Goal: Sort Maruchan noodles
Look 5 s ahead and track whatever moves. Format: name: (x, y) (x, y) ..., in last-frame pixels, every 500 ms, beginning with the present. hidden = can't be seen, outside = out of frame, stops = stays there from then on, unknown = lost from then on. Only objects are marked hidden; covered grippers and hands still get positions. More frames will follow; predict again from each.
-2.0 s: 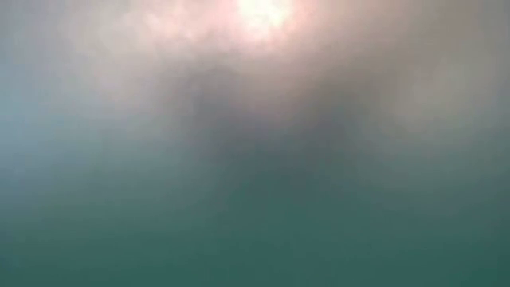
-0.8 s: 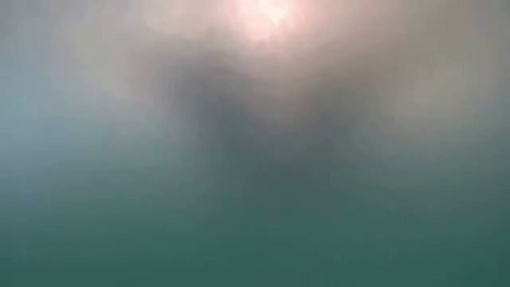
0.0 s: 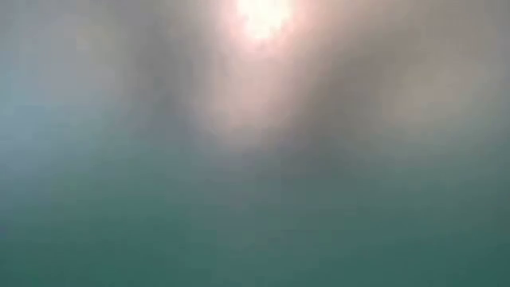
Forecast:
blurry brown noodle package: hidden hidden hidden (281, 149) (277, 165) stops

